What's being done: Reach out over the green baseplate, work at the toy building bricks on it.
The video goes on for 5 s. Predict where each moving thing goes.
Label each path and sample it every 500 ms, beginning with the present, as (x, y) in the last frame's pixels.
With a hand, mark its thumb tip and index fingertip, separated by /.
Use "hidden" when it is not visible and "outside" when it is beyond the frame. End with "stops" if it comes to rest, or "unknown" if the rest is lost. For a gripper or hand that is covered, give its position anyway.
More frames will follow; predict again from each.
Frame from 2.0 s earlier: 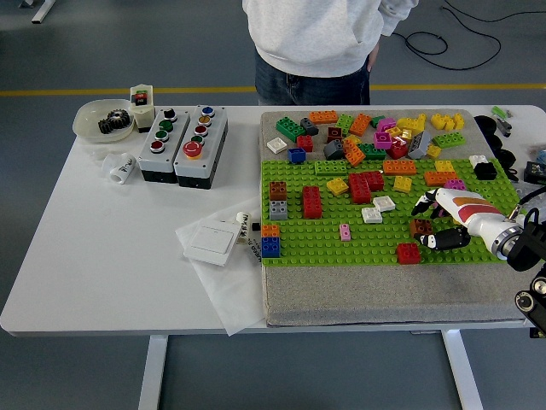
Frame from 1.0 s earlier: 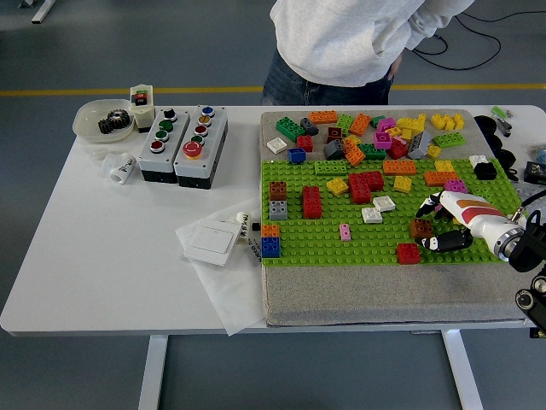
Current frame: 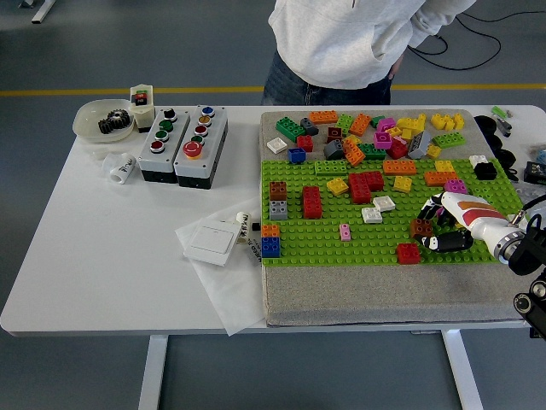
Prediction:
brown square toy brick: (421, 228) (421, 223) (414, 223) (409, 234) (405, 238) (409, 246) stops
white and black robot hand: (415, 237)/(419, 219) (415, 231)/(420, 213) (409, 232)/(411, 212) (405, 243)/(406, 223) (402, 248)/(402, 227) (404, 255)/(404, 235) (407, 253)/(409, 234) (408, 254)/(409, 235) stops

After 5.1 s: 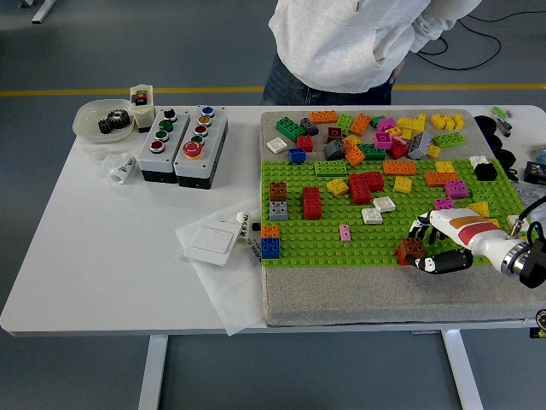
white and black robot hand: (407, 258)/(410, 237) (407, 258)/(409, 237) (405, 269)/(402, 224) (405, 262)/(402, 212) (398, 276)/(395, 224) (394, 284)/(392, 237) (393, 286)/(392, 242) (394, 286)/(394, 248) (396, 288)/(396, 251) (396, 289)/(396, 254) (398, 277)/(398, 243)
human hand: (392, 80)/(388, 84) (403, 64)/(408, 70) (388, 149)/(401, 171) (384, 157)/(396, 184) (383, 157)/(396, 184) (383, 157)/(396, 184) (383, 157)/(396, 184) (383, 157)/(396, 184) (383, 157)/(396, 184) (383, 158)/(396, 185) (359, 138)/(377, 161)

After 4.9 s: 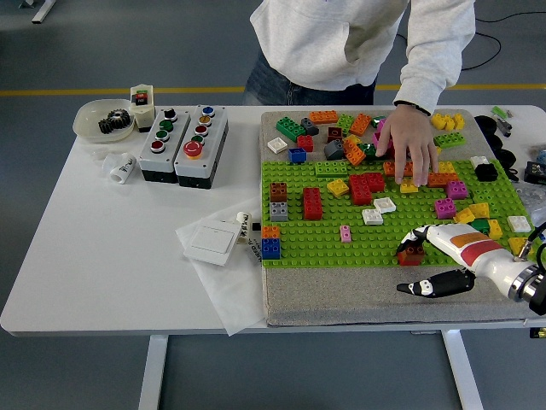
white and black robot hand: (398, 287)/(397, 253) (400, 238)/(405, 202) (462, 175)/(448, 133) (520, 164)/(484, 123) (544, 162)/(503, 122) (543, 167)/(501, 128) (543, 163)/(499, 124) (544, 162)/(501, 123) stops
human hand: (379, 155)/(398, 182) (279, 72)/(290, 76) (145, 60)/(154, 67) outside outside outside outside outside outside outside outside

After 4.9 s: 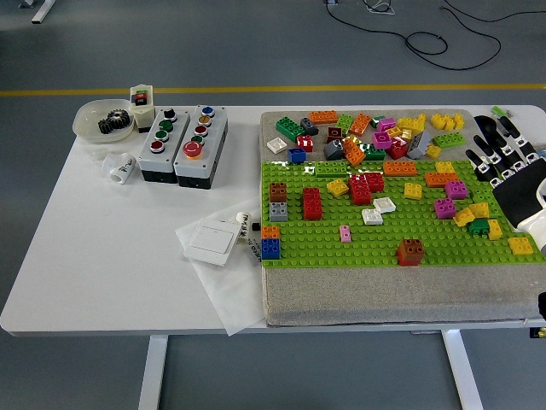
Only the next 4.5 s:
white and black robot hand: (544, 158)/(502, 118) (543, 162)/(499, 122) (541, 166)/(496, 127) (539, 167)/(493, 132) (541, 163)/(496, 123) (544, 159)/(500, 118) (544, 155)/(508, 114) (544, 155)/(509, 112) (544, 156)/(509, 114) (544, 157)/(508, 118)

